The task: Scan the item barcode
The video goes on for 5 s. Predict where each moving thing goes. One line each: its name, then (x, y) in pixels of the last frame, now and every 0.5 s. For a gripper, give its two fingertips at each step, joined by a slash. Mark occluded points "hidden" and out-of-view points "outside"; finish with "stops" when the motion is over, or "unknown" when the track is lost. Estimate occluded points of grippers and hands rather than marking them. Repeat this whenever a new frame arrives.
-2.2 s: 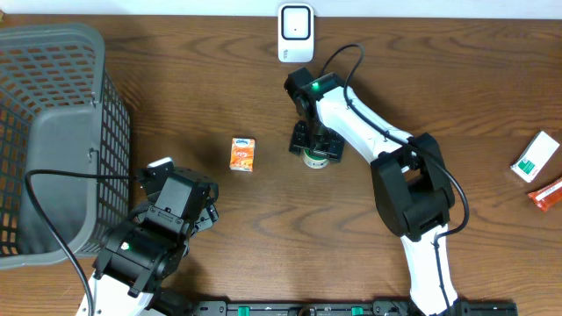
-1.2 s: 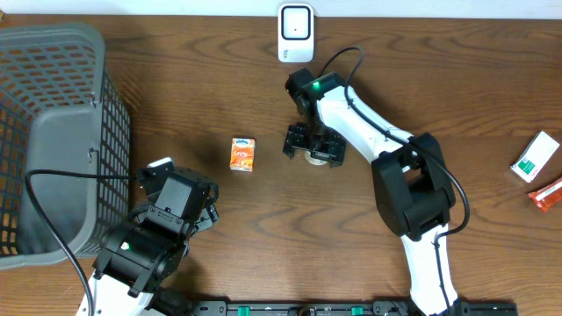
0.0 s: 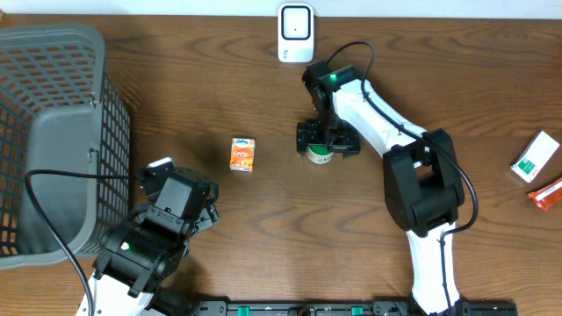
white jar with green lid: (321, 150) (321, 150) (320, 150) (320, 150) (320, 153) (321, 160) (317, 148) (313, 135) (309, 105) (306, 70) hidden
robot's right gripper: (304, 153)/(342, 155) (301, 149)/(339, 151) (301, 149)/(332, 150) (304, 153)/(332, 155) (306, 152)/(331, 155) (305, 162)/(330, 168) (305, 164)/(325, 179) (303, 154)/(320, 166) (294, 102)/(311, 104) (290, 57)/(314, 53) (292, 25)/(318, 23)

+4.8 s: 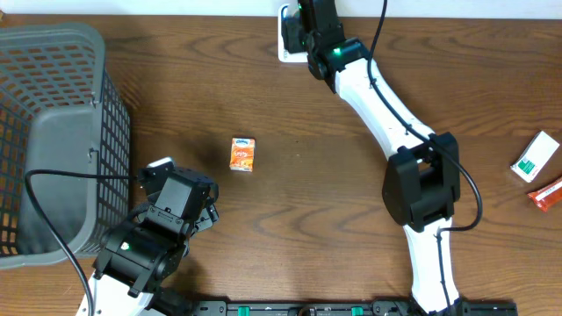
white jar with green lid: hidden hidden (306, 10) (305, 13) hidden hidden hidden (495, 155) hidden hidden (503, 154)
robot's left gripper: (165, 210)/(201, 196) (165, 210)/(201, 196) (165, 210)/(201, 196) (165, 210)/(201, 196) (165, 210)/(201, 196) (165, 210)/(201, 196) (165, 210)/(201, 196) (165, 210)/(201, 196) (166, 207)/(201, 193) (184, 205)/(212, 182) (227, 180)/(243, 152)
robot's right gripper: (289, 20)/(316, 17) (293, 30)/(317, 29) (292, 18)/(318, 17) (296, 53)/(321, 46) (393, 88)/(423, 88) (468, 110)/(492, 125) (480, 141)/(498, 162) (502, 129)/(524, 166) (418, 98)/(456, 121) (373, 129)/(416, 140) (372, 147)/(415, 157)

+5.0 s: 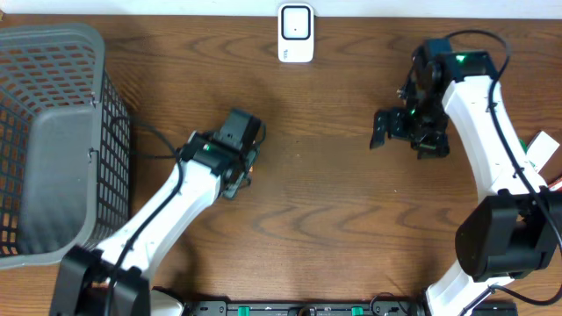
small orange tissue pack: (242, 154) (242, 154) (242, 154) (243, 155) (244, 157) (245, 159) (240, 164) (234, 168) (234, 167) (236, 167) (240, 163)
robot's left gripper: (227, 180)/(243, 152) (235, 164)/(251, 125) (244, 173)/(253, 135) (237, 174)/(242, 138) (241, 173)/(249, 136) (245, 173)/(253, 149) (233, 181)/(246, 155) (223, 179)/(239, 147) (221, 182)/(238, 150) (225, 183)/(240, 151) (231, 182)/(244, 158)

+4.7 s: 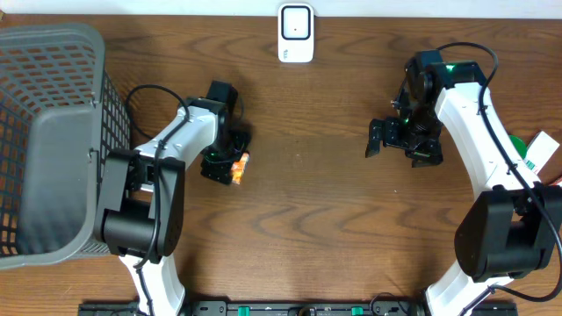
small orange tissue pack: (236, 167) (243, 160) (250, 154) (271, 147) (286, 144) (298, 140) hidden hidden hidden hidden hidden
robot's left gripper: (228, 181)/(242, 154) (233, 183)/(245, 159) (241, 170)/(254, 142) (274, 164)/(285, 131) (277, 161)/(287, 126) (291, 129)/(314, 107) (267, 67)/(296, 53) (276, 43)/(305, 38) (272, 30)/(300, 24) (268, 24)/(296, 17) (281, 24)/(310, 23)
robot's right gripper: (368, 154)/(410, 164) (368, 154)/(410, 164) (368, 154)/(410, 164) (368, 154)/(410, 164) (368, 154)/(410, 163) (369, 154)/(411, 163) (371, 149)/(413, 157) (373, 146)/(415, 154) stops

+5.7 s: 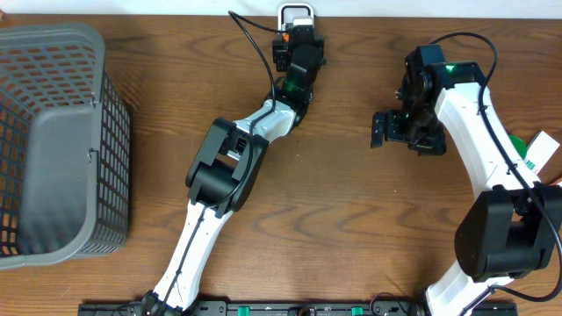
small orange tissue pack: (296, 36) (297, 26) (299, 29) (306, 38) hidden hidden hidden (348, 153) (348, 153) (357, 153) (374, 153)
robot's left gripper: (282, 29)/(310, 28) (283, 17)/(311, 16) (282, 20)/(310, 20) (296, 41)/(324, 44) (305, 53)/(337, 53) (380, 131)/(413, 138) (352, 146)/(394, 151) (252, 93)/(299, 81) (163, 105)/(213, 82) (146, 108)/(198, 86) (144, 113)/(196, 93)
robot's right gripper: (373, 144)/(416, 152) (373, 144)/(416, 151) (373, 144)/(416, 151) (380, 149)/(422, 159) (482, 117)/(518, 150) (507, 147)/(552, 181) (508, 151)/(553, 185) (460, 119)/(497, 146) (339, 115)/(377, 135) (329, 145)/(365, 162) (336, 152)/(361, 161)

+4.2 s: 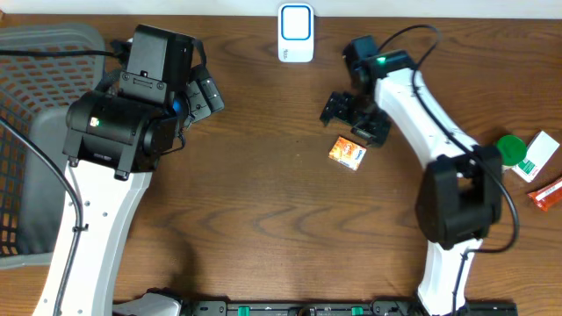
small orange tissue pack: (348, 153) (364, 153) (380, 153) (396, 153) (501, 135) (554, 154) (554, 190) (554, 185) (548, 183) stops
red snack bar: (549, 193) (549, 193) (549, 193) (549, 193) (549, 193) (549, 193) (550, 197) (553, 204) stops
robot's left gripper: (151, 109)/(202, 86) (145, 109)/(197, 87) (139, 106)/(192, 84) (22, 9)/outside outside/(16, 88) outside outside outside/(20, 259) outside/(35, 247) (14, 240)/(84, 216) (21, 223)/(92, 202)
robot's right gripper: (328, 125)/(364, 144) (334, 147)/(367, 161) (340, 155)/(357, 160) (395, 146)/(411, 152) (506, 118)/(524, 130) outside outside outside outside outside (546, 170)/outside

